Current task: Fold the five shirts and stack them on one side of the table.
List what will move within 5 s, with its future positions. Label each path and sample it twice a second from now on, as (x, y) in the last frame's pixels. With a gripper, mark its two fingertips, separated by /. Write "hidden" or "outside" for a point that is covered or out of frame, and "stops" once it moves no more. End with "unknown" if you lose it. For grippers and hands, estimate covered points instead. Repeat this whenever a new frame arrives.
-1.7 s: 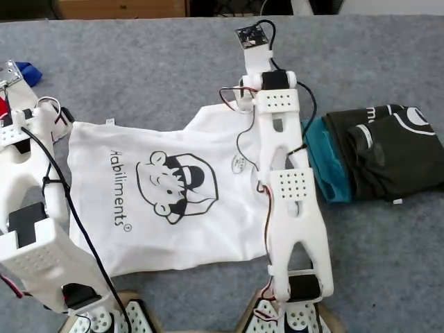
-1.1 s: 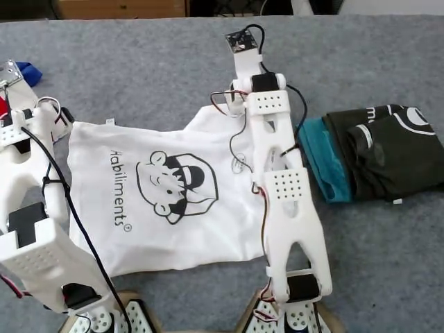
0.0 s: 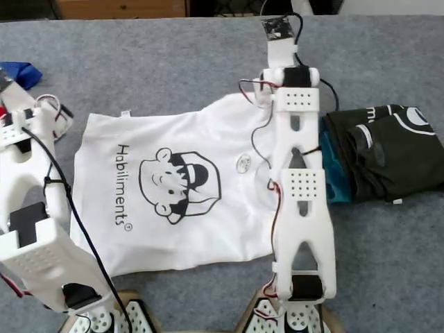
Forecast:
white printed T-shirt: (186, 186) (187, 186) (188, 185) (189, 185) (189, 185) (189, 185) (189, 185) (189, 185) (189, 185) (188, 185) (189, 162)
left gripper: (74, 121)/(58, 133) (92, 118)/(75, 129) (110, 116)/(91, 125) (126, 114)/(105, 122) (129, 113)/(108, 121) (128, 112)/(108, 121) (115, 114)/(106, 119) (114, 114)/(109, 118) (120, 116)/(107, 121) (113, 116)/(106, 119) (97, 89)/(92, 93)
right gripper: (273, 101)/(277, 101) (276, 104)/(281, 103) (280, 106)/(285, 106) (283, 108)/(288, 108) (283, 108)/(288, 108) (283, 108)/(288, 108) (283, 108)/(288, 108) (283, 108)/(288, 108) (283, 108)/(288, 108) (283, 108)/(288, 108) (293, 69)/(299, 69)

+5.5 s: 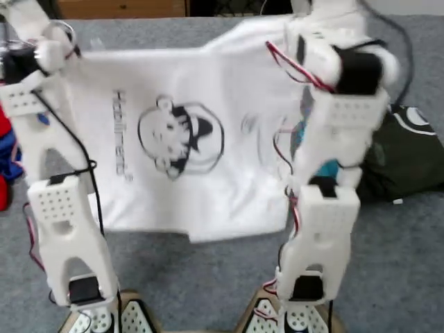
white printed T-shirt: (191, 135) (180, 80) (236, 234) (205, 156) (186, 120) (182, 117) (182, 119) (188, 149) (189, 161) (190, 165) (190, 166)
left gripper: (80, 56)/(74, 60) (0, 56)/(0, 59) (0, 239)/(0, 243) (8, 78)/(1, 80) (49, 48)/(42, 51) (62, 40)/(55, 42) (64, 47)/(58, 49) (87, 117)/(81, 119) (88, 161)/(82, 163) (88, 177)/(82, 178) (84, 172)/(78, 173)
right gripper: (305, 21)/(313, 20) (371, 0)/(388, 0) (443, 121)/(443, 125) (368, 0)/(382, 0) (300, 0)/(309, 0) (282, 6)/(290, 5) (282, 12)/(289, 11) (281, 97)/(288, 96) (282, 149)/(288, 147) (281, 189)/(287, 186) (279, 196)/(292, 192)

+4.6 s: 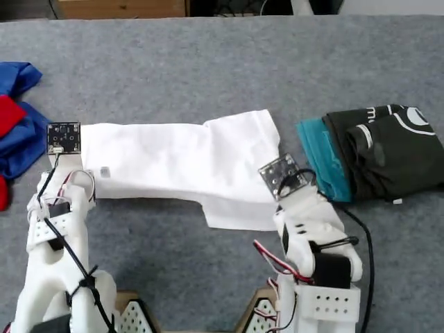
white printed T-shirt: (190, 166) (190, 166) (184, 162) (181, 161) (181, 163) stops
left gripper: (88, 179)/(83, 180) (83, 170)/(77, 171) (68, 114)/(62, 116) (71, 91)/(65, 93) (70, 127)/(65, 130) (75, 130)/(69, 133) (82, 133)/(73, 136) (89, 136)/(76, 138) (85, 138)/(76, 140) (79, 135)/(74, 138) (77, 136)/(71, 138)
right gripper: (281, 197)/(287, 194) (278, 196)/(294, 191) (281, 158)/(300, 150) (267, 132)/(287, 125) (228, 154)/(244, 145) (224, 155)/(240, 146) (227, 154)/(242, 147) (232, 154)/(248, 147) (232, 152)/(245, 147) (233, 149)/(242, 145) (218, 152)/(230, 146)

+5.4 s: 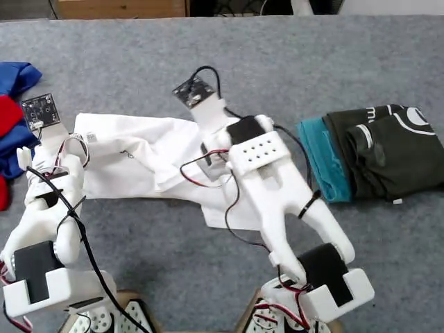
left gripper: (75, 137)/(69, 139) (75, 139)/(69, 142) (75, 139)/(69, 142) (75, 139)/(69, 142) (75, 139)/(69, 142) (75, 139)/(69, 142) (75, 139)/(69, 142) (75, 140)/(70, 142) (75, 140)/(70, 143) (71, 135)/(65, 137) (65, 138)/(60, 141)
right gripper: (203, 155)/(219, 146) (192, 174)/(207, 165) (191, 175)/(204, 166) (194, 175)/(198, 171) (200, 162)/(208, 157) (202, 166)/(217, 158) (198, 167)/(205, 162) (200, 160)/(205, 156) (204, 151)/(210, 147) (225, 138)/(230, 134) (253, 134)/(259, 131)

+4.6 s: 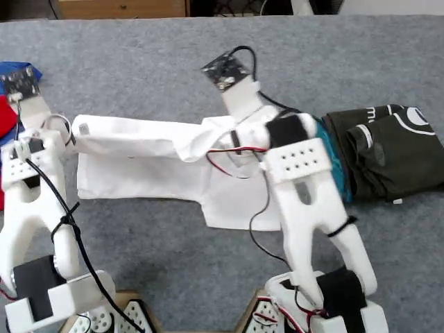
white printed T-shirt: (182, 164) (183, 165) (186, 162) (188, 157) (187, 151) (166, 141) (157, 133) (160, 140) (164, 165) (163, 176) (162, 178)
left gripper: (69, 132)/(63, 135) (64, 140)/(59, 143) outside outside outside (17, 54)/(10, 56) (19, 48)/(12, 50) (37, 66)/(31, 69) (58, 123)/(53, 126) (68, 173)/(62, 175) (63, 193)/(58, 195)
right gripper: (234, 134)/(239, 130) (258, 134)/(264, 131) (299, 109)/(310, 106) (351, 67)/(370, 63) (377, 30)/(401, 26) (299, 13)/(312, 10) (257, 2)/(266, 2) (251, 32)/(259, 30) (239, 91)/(246, 89) (242, 162)/(248, 159) (245, 205)/(251, 202)

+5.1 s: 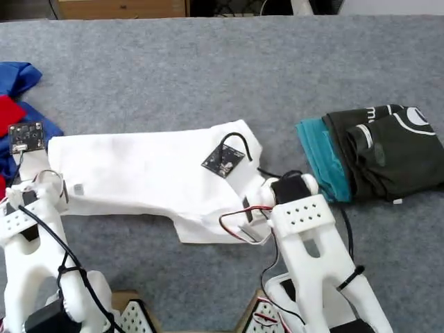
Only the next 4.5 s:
left gripper: (62, 196)/(56, 198) (67, 197)/(52, 199) (64, 186)/(42, 190) (58, 154)/(40, 160) (71, 152)/(57, 157) (64, 148)/(56, 152) (77, 141)/(59, 148) (68, 143)/(59, 148) (62, 142)/(57, 145) (66, 144)/(60, 148)
right gripper: (245, 212)/(251, 209) (244, 212)/(257, 205) (248, 192)/(266, 184) (243, 141)/(260, 135) (235, 135)/(249, 131) (250, 129)/(257, 128) (235, 124)/(250, 121) (245, 128)/(253, 126) (235, 124)/(248, 121) (237, 127)/(247, 124)

